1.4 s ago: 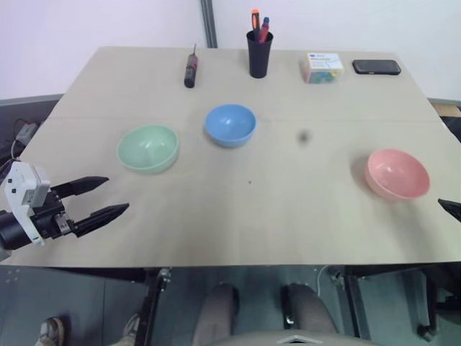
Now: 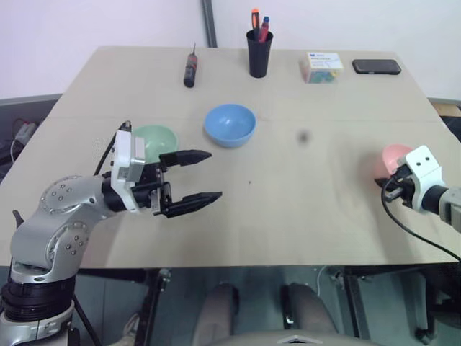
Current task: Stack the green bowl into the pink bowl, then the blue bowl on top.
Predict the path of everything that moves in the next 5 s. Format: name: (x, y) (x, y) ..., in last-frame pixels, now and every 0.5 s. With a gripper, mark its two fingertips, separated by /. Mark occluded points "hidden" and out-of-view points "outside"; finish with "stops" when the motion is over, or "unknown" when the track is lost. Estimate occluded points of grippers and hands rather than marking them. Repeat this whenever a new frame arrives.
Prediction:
pink bowl: (403, 169) (364, 171) (327, 172) (297, 172) (300, 173) (304, 173) (304, 173) (304, 173) (304, 173) (302, 173) (297, 172)
green bowl: (148, 149) (147, 149) (146, 149) (144, 149) (190, 137) (236, 126) (291, 145) (298, 158) (304, 168) (302, 168) (297, 168)
blue bowl: (230, 125) (229, 125) (228, 125) (227, 125) hidden hidden (233, 123) (234, 122) (234, 116) (298, 123) (299, 155)
left gripper: (212, 154)/(222, 194) (195, 155)/(207, 190) (174, 154)/(188, 183) (156, 156)/(171, 181) (197, 152)/(208, 170) (238, 149)/(245, 159) (264, 150)/(268, 160) (248, 139)/(250, 152) (234, 130)/(235, 142) (284, 147)/(286, 157) (285, 136)/(286, 152)
right gripper: (388, 172)/(375, 180) (350, 166)/(336, 181) (316, 152)/(300, 179) (285, 139)/(267, 175) (309, 150)/(288, 183) (333, 161)/(310, 190) (355, 169)/(327, 196) (348, 161)/(320, 189) (343, 155)/(316, 185) (365, 174)/(334, 200) (377, 182)/(344, 208)

